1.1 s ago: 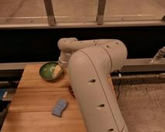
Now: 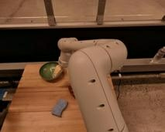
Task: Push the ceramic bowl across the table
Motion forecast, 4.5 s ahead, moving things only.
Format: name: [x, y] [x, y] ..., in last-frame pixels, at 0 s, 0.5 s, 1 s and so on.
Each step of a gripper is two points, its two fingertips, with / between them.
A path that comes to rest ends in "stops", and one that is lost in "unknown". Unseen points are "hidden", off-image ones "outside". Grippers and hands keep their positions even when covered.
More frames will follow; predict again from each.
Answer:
green ceramic bowl: [51, 71] [51, 71] [51, 71] [51, 71] [51, 71] [51, 71] [51, 71] [51, 71] [49, 71] [45, 70]
robot's right gripper: [56, 78]/[68, 71] [56, 78]/[68, 71] [60, 76]/[65, 74] [60, 71]/[61, 70] [58, 66]/[59, 65] [58, 66]/[59, 66] [63, 68]/[64, 68] [64, 72]/[65, 71] [63, 74]/[64, 73] [59, 73]/[59, 72]

